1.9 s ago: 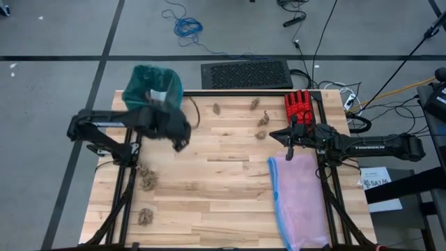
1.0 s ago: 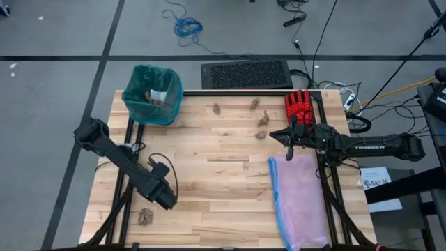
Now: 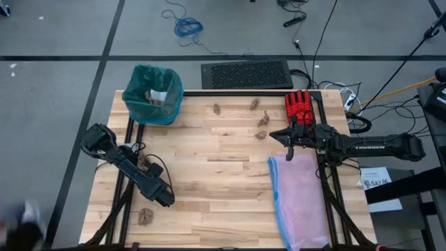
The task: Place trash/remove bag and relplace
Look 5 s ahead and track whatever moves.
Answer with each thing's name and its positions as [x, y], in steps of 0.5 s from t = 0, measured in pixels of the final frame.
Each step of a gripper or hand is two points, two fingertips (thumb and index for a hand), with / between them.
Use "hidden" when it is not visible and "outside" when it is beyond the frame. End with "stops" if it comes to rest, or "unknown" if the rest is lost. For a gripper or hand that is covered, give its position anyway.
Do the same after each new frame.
robot's left gripper: [139, 177]/[145, 181] [172, 183]/[172, 183] [199, 152]/[199, 152] [187, 103]/[187, 103] [165, 81]/[165, 81] [157, 78]/[157, 78] [153, 88]/[157, 91] [159, 89]/[162, 93] [177, 124]/[178, 125] [158, 151]/[158, 152] [147, 159]/[149, 163]

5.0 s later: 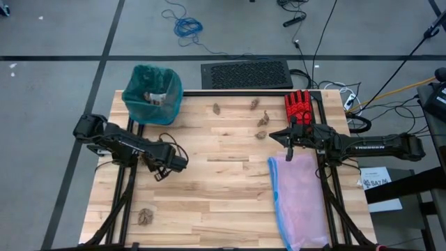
small crumpled brown paper wad: [144, 160] [144, 160] hidden hidden hidden hidden hidden [156, 97] stops
robot's left gripper: [147, 159]/[149, 163] [146, 159]/[149, 165] [142, 158]/[145, 163] [168, 163]/[168, 163] [191, 122]/[191, 122] [163, 75]/[163, 75] [152, 73]/[154, 74] [145, 73]/[150, 77] [177, 111]/[177, 111] [196, 155]/[196, 155] [197, 188]/[197, 188]

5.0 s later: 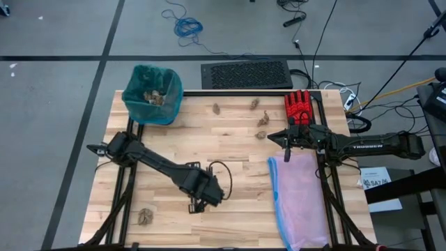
crumpled brown paper ball: [145, 217] [145, 217] [144, 217] [142, 216] hidden hidden hidden hidden hidden hidden [155, 102]
robot's left gripper: [197, 188]/[197, 188] [180, 200]/[180, 201] [148, 204]/[150, 210] [144, 214]/[145, 220] [147, 216]/[147, 216] [183, 194]/[183, 194] [185, 128]/[185, 128] [153, 84]/[153, 84] [145, 79]/[146, 79] [139, 70]/[141, 73] [146, 77]/[146, 77]

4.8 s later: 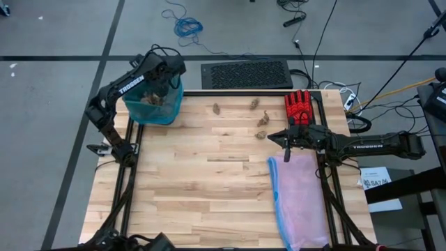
teal bin with green bag liner: [153, 96] [166, 100] [177, 106] [182, 109] stops
crumpled brown paper ball: [151, 99] [163, 103] [174, 110] [178, 114] stops
small crumpled brown paper wad: [157, 100] [168, 105] [180, 112] [184, 116] stops
crumpled brown paper ball: [151, 100] [161, 105] [171, 112] [175, 115] hidden [175, 115] stops
robot's left gripper: [143, 76]/[143, 76] [154, 84]/[154, 84] [170, 98]/[170, 98] [174, 93]/[174, 93] [181, 86]/[181, 86] [208, 148]/[208, 148] [208, 158]/[208, 158] stops
robot's right gripper: [267, 137]/[267, 137] [267, 137]/[267, 137] [267, 137]/[267, 137] [267, 137]/[267, 137] [266, 137]/[266, 137] [260, 137]/[260, 137] [231, 119]/[231, 118] [218, 110]/[221, 105] [215, 109]/[218, 106] [220, 109]/[221, 106] [220, 112]/[219, 108]

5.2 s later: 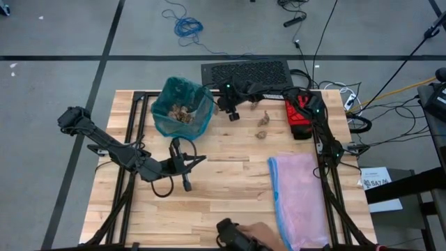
teal bin with green bag liner: [182, 109] [182, 109] [182, 109] [182, 109] [182, 109] [182, 109] [182, 103] [181, 95] [183, 94] stops
crumpled brown paper ball: [178, 114] [178, 114] [178, 114] [178, 114] [178, 114] [178, 114] [179, 107] [179, 98] [180, 98] stops
small crumpled brown paper wad: [184, 116] [184, 116] [184, 116] [184, 116] [184, 116] [184, 116] [185, 111] [186, 100] [187, 99] stops
crumpled brown paper ball: [175, 115] [175, 115] [175, 115] [175, 115] [175, 115] [175, 115] [176, 110] [177, 100] stops
hand on the right: [246, 237]/[236, 227] [245, 233]/[235, 223] [248, 234]/[238, 226] [283, 245]/[275, 238] outside outside outside outside outside outside outside
robot's left gripper: [206, 158]/[206, 158] [206, 158]/[206, 158] [206, 158]/[206, 158] [200, 142]/[200, 142] [179, 108]/[179, 108] [187, 121]/[187, 121] [188, 121]/[188, 121] [195, 108]/[195, 108] [163, 94]/[163, 94] [150, 93]/[150, 93] [158, 90]/[158, 90]
robot's right gripper: [219, 110]/[218, 105] [220, 109]/[218, 105] [222, 108]/[222, 108] [242, 98]/[242, 98] [242, 110]/[242, 110] [244, 121]/[244, 121] stops

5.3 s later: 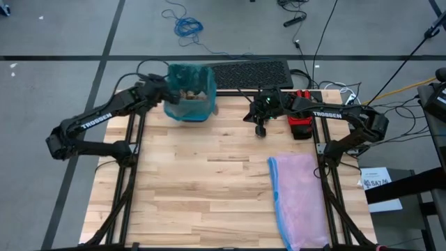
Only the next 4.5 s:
teal bin with green bag liner: [190, 93] [198, 92] [207, 92] [214, 93] stops
crumpled brown paper ball: [189, 96] [197, 95] [206, 95] [214, 96] stops
small crumpled brown paper wad: [196, 98] [204, 97] [213, 97] [221, 98] stops
crumpled brown paper ball: [186, 98] [194, 98] [203, 98] [211, 98] stops
robot's left gripper: [167, 89]/[167, 89] [165, 87]/[165, 87] [186, 88]/[186, 88] [194, 87]/[194, 87] [190, 83]/[190, 83] [188, 85]/[188, 85] [190, 88]/[190, 88] stops
robot's right gripper: [243, 120]/[243, 120] [243, 120]/[243, 120] [245, 119]/[245, 119] [245, 112]/[245, 112] [237, 109]/[239, 106] [237, 106]/[238, 105] [239, 107]/[239, 106] [238, 107]/[241, 102] [237, 106]/[238, 104] [241, 109]/[241, 109]

